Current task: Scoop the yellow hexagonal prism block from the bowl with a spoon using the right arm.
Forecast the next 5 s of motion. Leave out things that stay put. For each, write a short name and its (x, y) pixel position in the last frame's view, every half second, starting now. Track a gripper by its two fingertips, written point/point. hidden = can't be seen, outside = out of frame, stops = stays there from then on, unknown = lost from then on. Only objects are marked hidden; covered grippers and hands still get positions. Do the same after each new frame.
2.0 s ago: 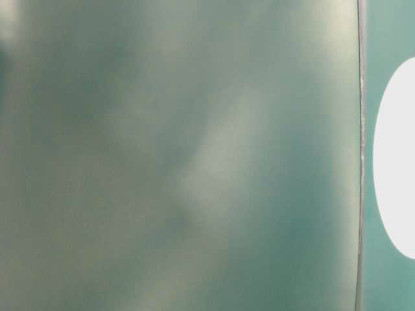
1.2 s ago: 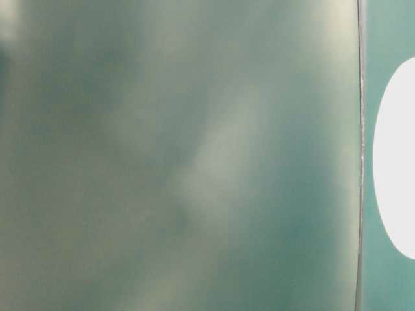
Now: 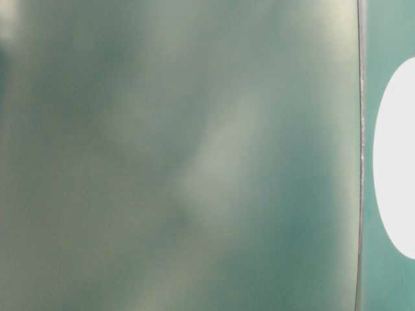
red plastic spoon: hidden hidden (338, 52) (335, 62) (353, 84) (369, 77) (382, 79) (393, 89) (397, 116) (399, 133) (408, 117)
robot's right gripper: outside outside (310, 4)/(303, 25) (293, 31)/(295, 47) (325, 63)/(323, 77) (341, 64)/(337, 72) (373, 75)/(365, 82) (388, 87)/(378, 92) (390, 120)/(378, 121) (388, 145)/(375, 143) outside/(399, 133)

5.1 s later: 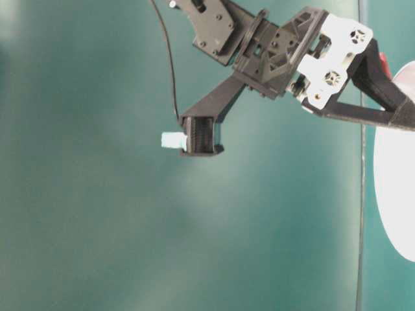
red plastic spoon: (410, 113) (395, 122) (380, 131) (349, 134) (303, 124) (299, 120) (295, 117) (288, 119) (283, 120) (276, 112) (269, 98)
yellow hexagonal block: hidden hidden hidden (358, 185) (308, 173) (305, 170) (301, 169) (293, 171) (288, 172) (280, 166) (273, 153)
robot's right gripper: outside/(402, 130) (401, 114)/(384, 114) (376, 111)/(361, 111) (334, 112)/(324, 112) (284, 93)/(280, 96) (278, 86)/(274, 90) (275, 87)/(272, 91) (266, 91)/(263, 94) (263, 90)/(261, 94) (254, 83)/(253, 87) (248, 68)/(248, 74)

